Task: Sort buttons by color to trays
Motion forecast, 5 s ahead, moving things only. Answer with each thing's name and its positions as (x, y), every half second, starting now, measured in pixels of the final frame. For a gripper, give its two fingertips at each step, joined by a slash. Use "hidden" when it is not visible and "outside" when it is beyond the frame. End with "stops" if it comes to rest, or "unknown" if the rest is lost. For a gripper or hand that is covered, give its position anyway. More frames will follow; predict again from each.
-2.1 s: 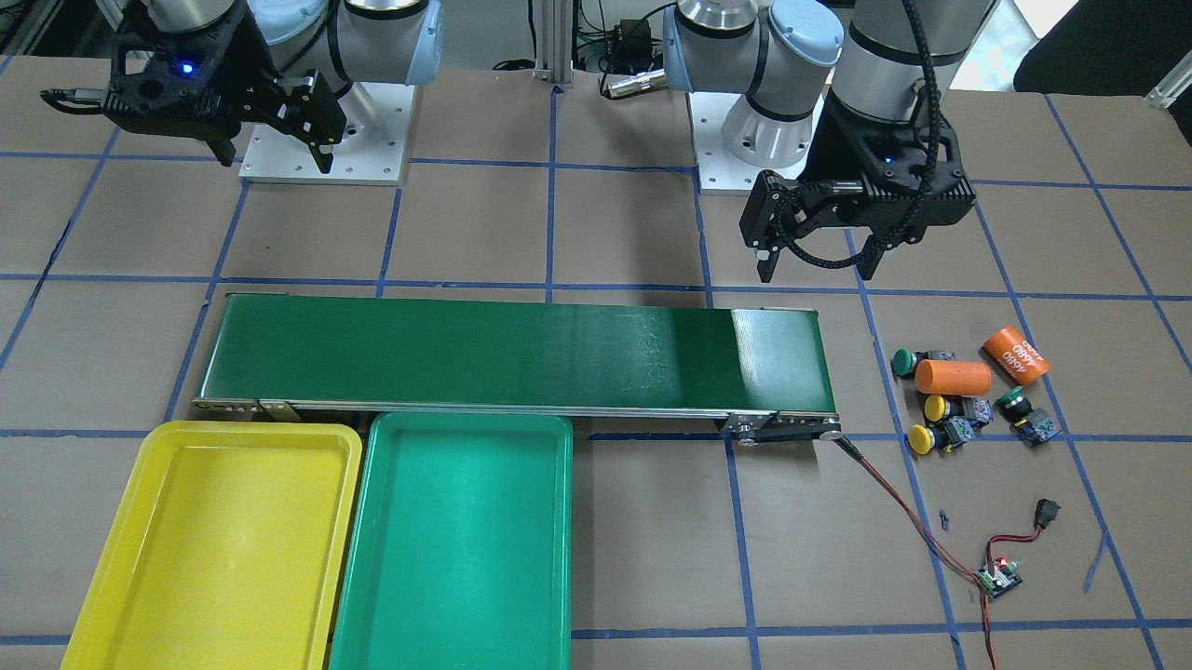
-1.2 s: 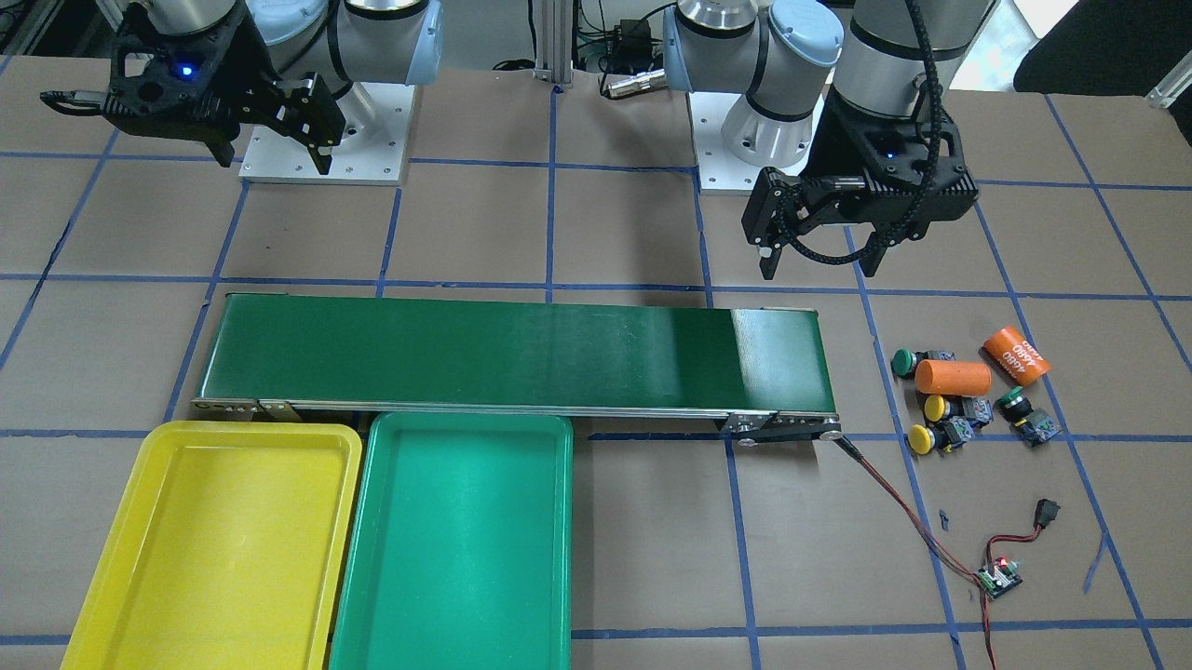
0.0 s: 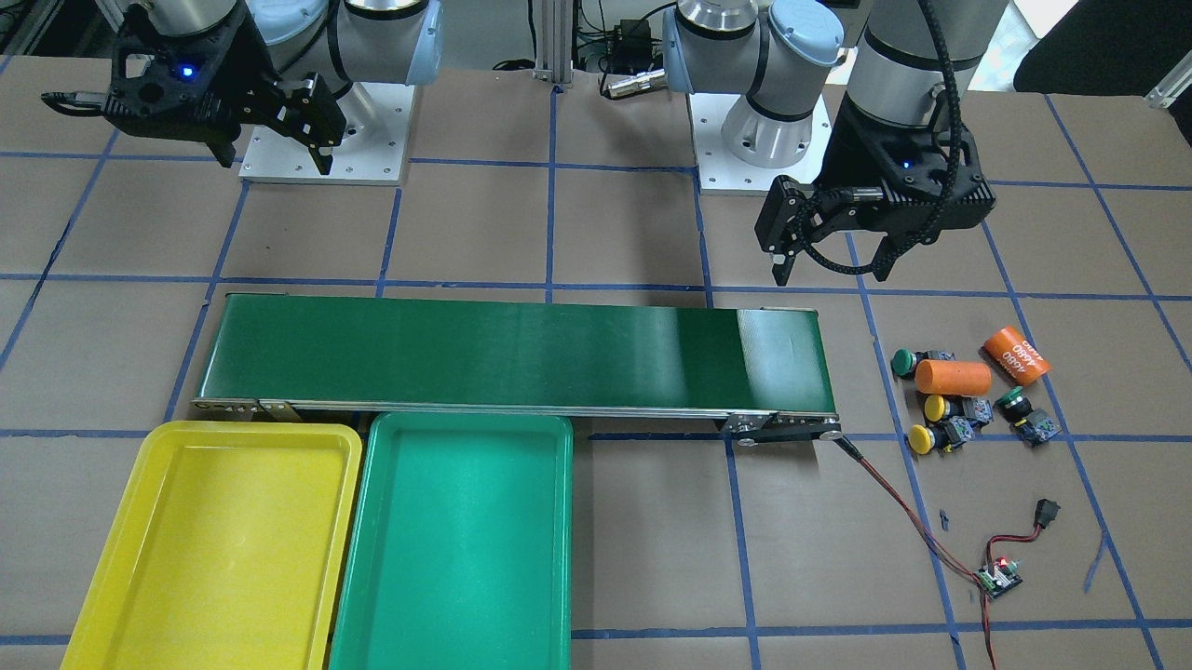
robot's left gripper: (871, 277)/(782, 281) (904, 292)/(818, 302) (972, 311)/(897, 330) (1031, 323)/(967, 354) (1040, 313)/(1009, 366) (1054, 304)/(1055, 368) (1013, 301)/(1024, 364) (962, 305)/(976, 364) (965, 321)/(987, 379) (971, 347)/(994, 405) (962, 354)/(983, 408)

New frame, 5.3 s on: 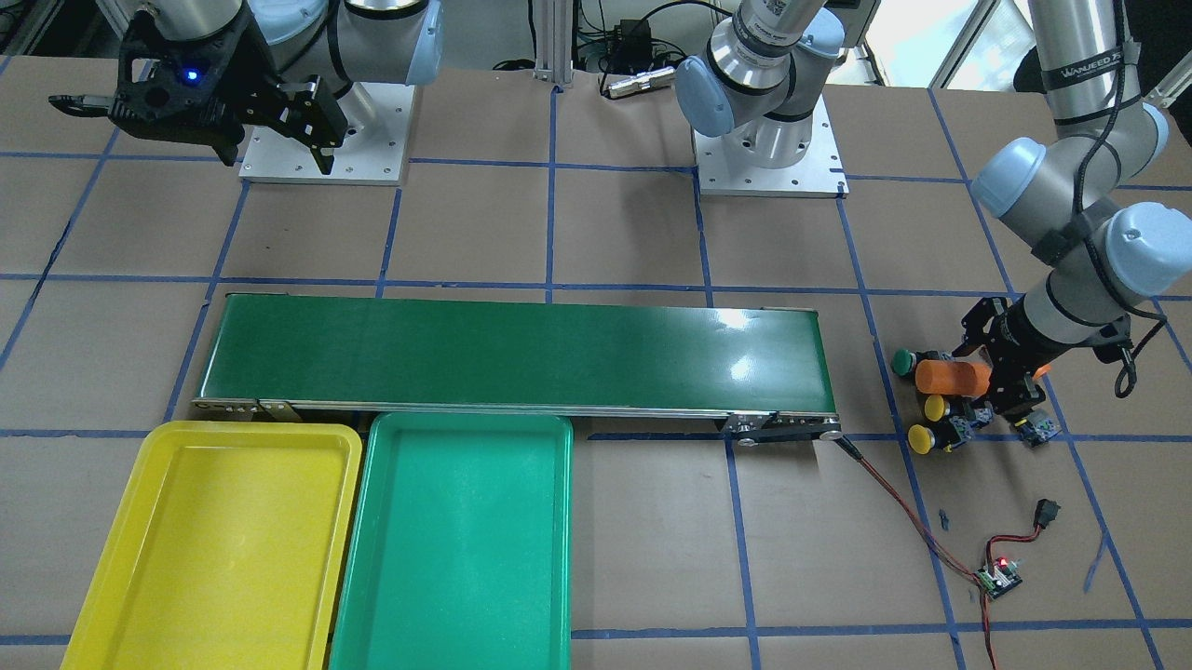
plain orange cylinder: (954, 378) (954, 380) (955, 381) (955, 383) (956, 380) (915, 371) (863, 359) (811, 348) (801, 346) (798, 345) (790, 344)
robot's left gripper: (958, 356)/(976, 405) (947, 361)/(963, 405) (945, 369)/(956, 402) (952, 371)/(963, 401) (956, 368)/(968, 398) (914, 360)/(923, 391) (852, 350)/(856, 381) (807, 334)/(809, 365) (800, 329)/(802, 359) (798, 327)/(800, 357) (799, 315)/(803, 365)

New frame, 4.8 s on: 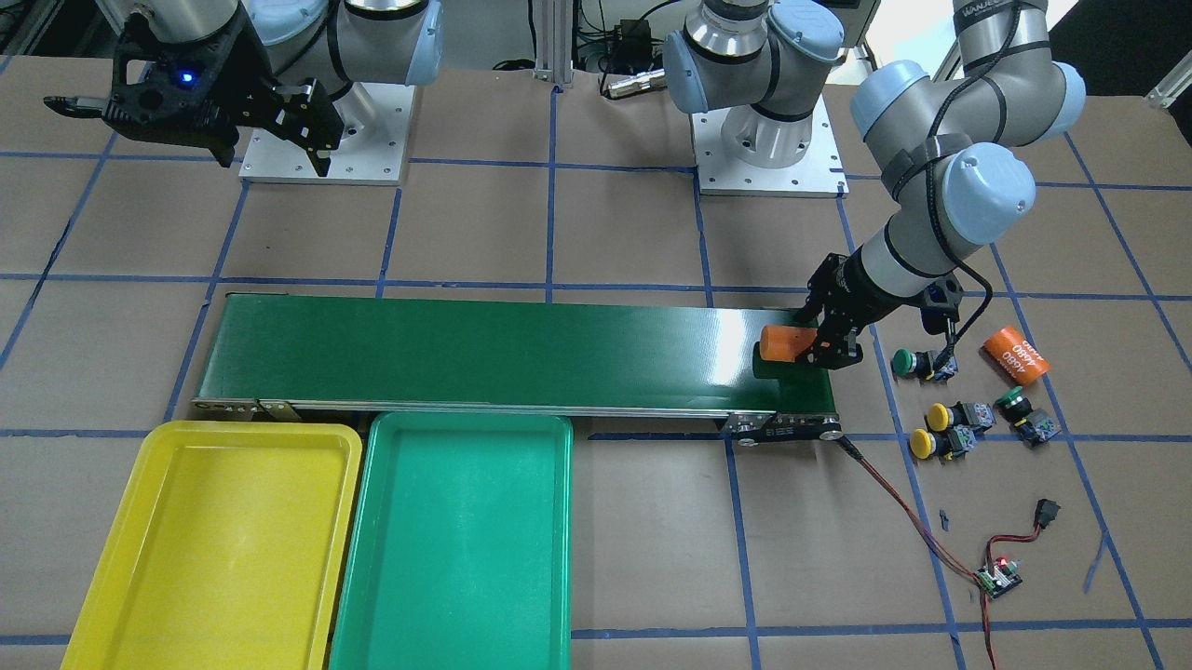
plain orange cylinder: (795, 344) (781, 344) (767, 344) (753, 344) (741, 344) (728, 344) (715, 344) (702, 344) (689, 345) (675, 345) (661, 346)
robot's left gripper: (798, 322)/(801, 361) (807, 309)/(812, 368) (863, 324)/(871, 381) (940, 325)/(946, 380) (974, 321)/(979, 368) (1022, 308)/(1014, 343) (1046, 314)/(1029, 347) (1056, 331)/(1035, 366) (1040, 343)/(1015, 374) (1032, 341)/(1004, 369) (1033, 343)/(1001, 366)

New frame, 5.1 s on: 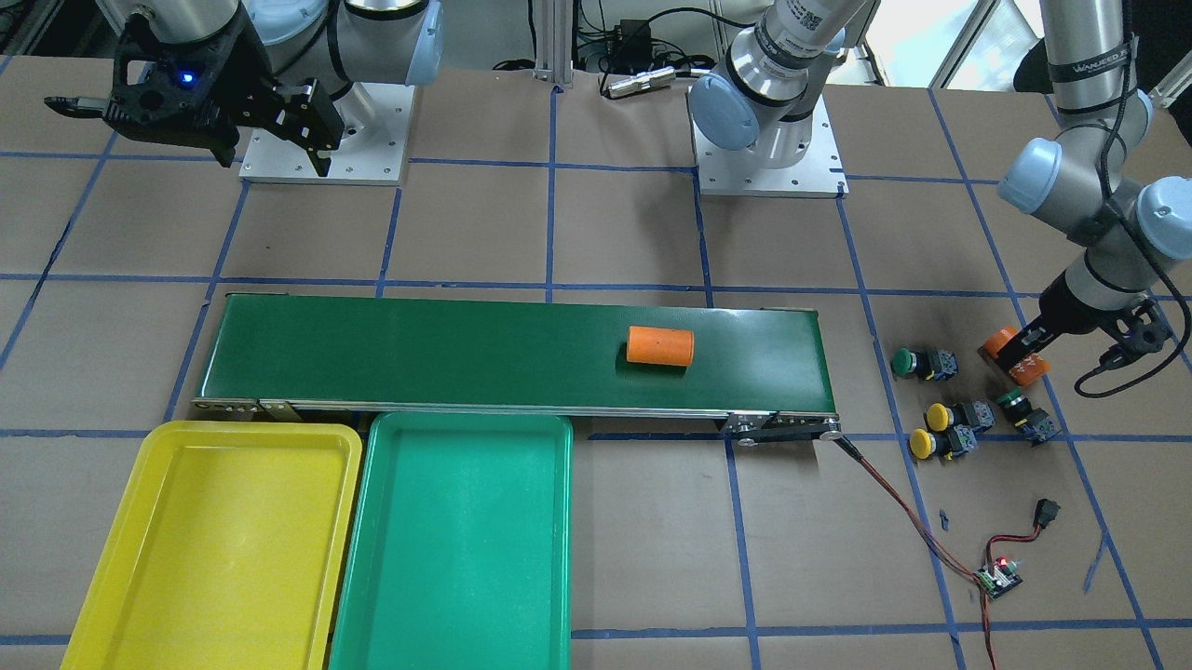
plain orange cylinder: (659, 346) (645, 346) (631, 346) (617, 346) (602, 346) (588, 346) (573, 345) (558, 344) (544, 344) (529, 344) (515, 343)
orange cylinder with white print: (1015, 356) (1016, 351) (1016, 346) (1010, 341) (983, 337) (956, 332) (924, 338) (894, 343) (868, 346) (844, 348) (831, 347)
robot's left gripper: (1033, 344)/(1001, 366) (1028, 349)/(1001, 367) (1030, 347)/(1008, 363) (1019, 333)/(1002, 353) (997, 323)/(984, 346) (965, 318)/(955, 345) (920, 328)/(915, 357) (905, 331)/(902, 360) (876, 334)/(874, 365) (844, 337)/(844, 368) (829, 337)/(830, 368)

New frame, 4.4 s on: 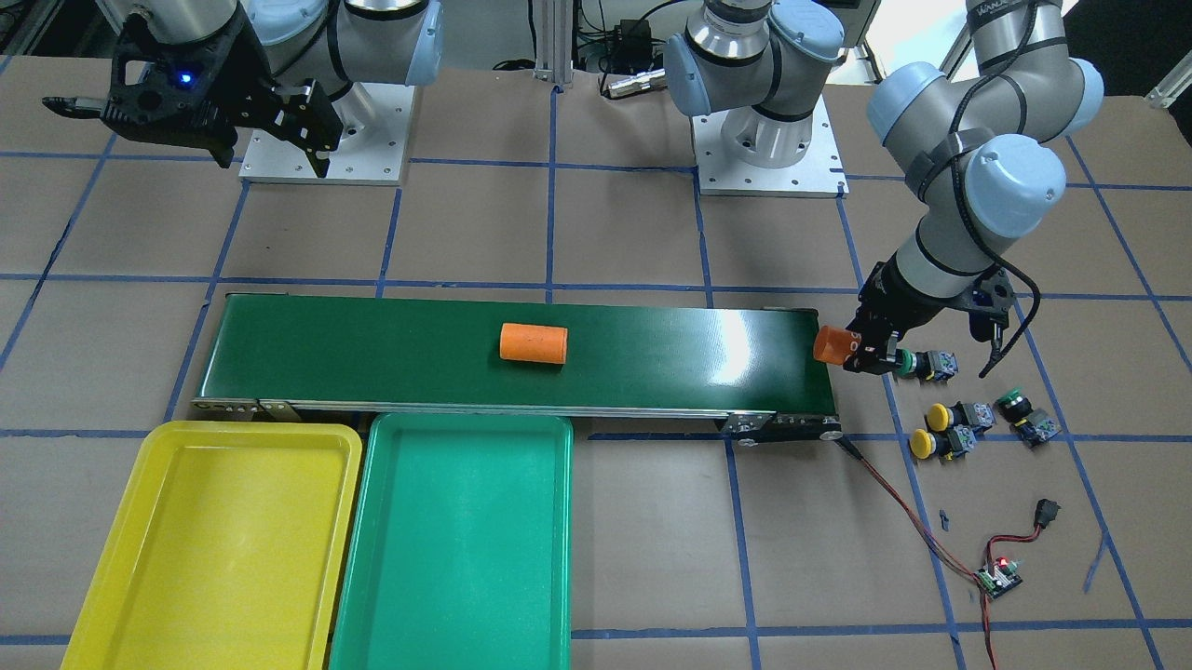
plain orange cylinder: (533, 344) (518, 343) (504, 342) (492, 342) (481, 343) (472, 344) (462, 344) (447, 344) (432, 344) (417, 344) (401, 343)
orange cylinder with white print: (847, 348) (834, 347) (821, 346) (818, 345) (815, 344) (807, 345) (798, 346) (784, 346) (771, 346) (756, 346) (742, 346)
robot's left gripper: (852, 336)/(851, 367) (831, 337)/(832, 369) (824, 332)/(827, 364) (820, 329)/(826, 361) (815, 330)/(819, 361) (811, 328)/(815, 361) (817, 315)/(826, 367) (841, 316)/(849, 368) (884, 318)/(887, 368) (934, 326)/(936, 371) (948, 331)/(948, 370)

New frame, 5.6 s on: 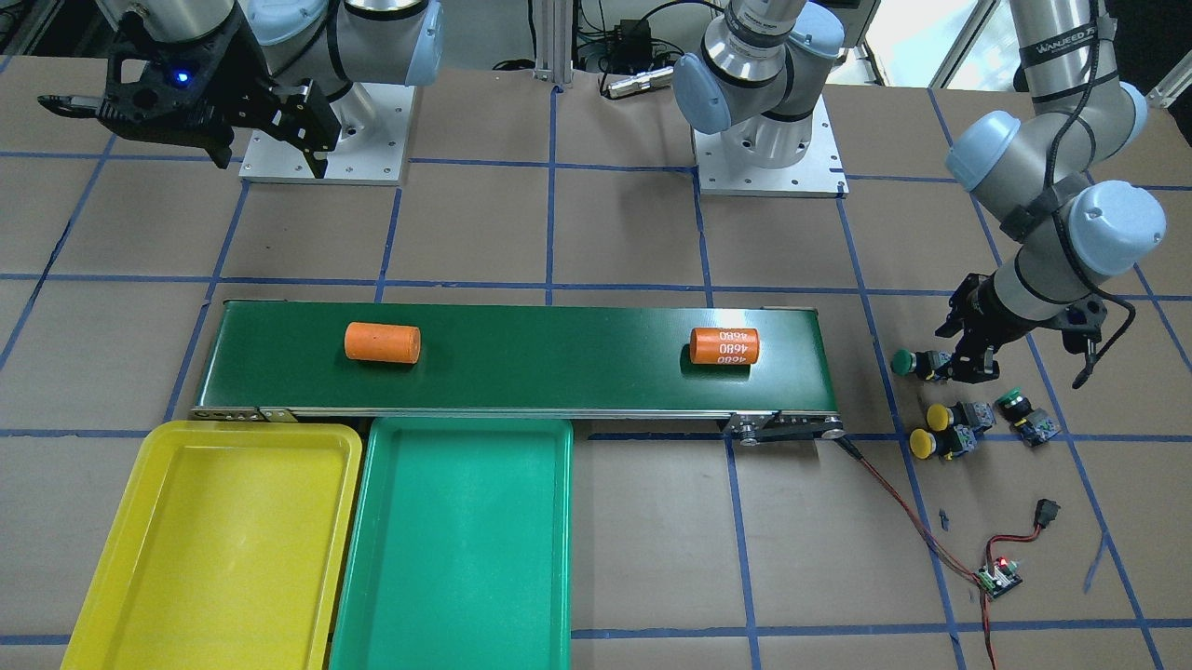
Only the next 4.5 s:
plain orange cylinder: (382, 342) (367, 342) (353, 342) (338, 342) (322, 341) (308, 341) (293, 341) (279, 341) (265, 340) (249, 339)
orange cylinder with white print: (724, 346) (711, 346) (697, 346) (683, 346) (669, 346) (655, 346) (641, 346) (629, 346) (615, 346) (600, 346)
green push button: (924, 363) (928, 367) (931, 370) (930, 365) (928, 361) (933, 360) (942, 362) (933, 362) (909, 360) (866, 356)
robot's left gripper: (939, 337)/(940, 373) (938, 333)/(939, 368) (943, 342)/(946, 380) (948, 346)/(952, 385) (934, 341)/(936, 379) (935, 349)/(937, 374) (949, 354)/(951, 379) (944, 355)/(947, 380) (905, 352)/(909, 378) (870, 350)/(872, 375)

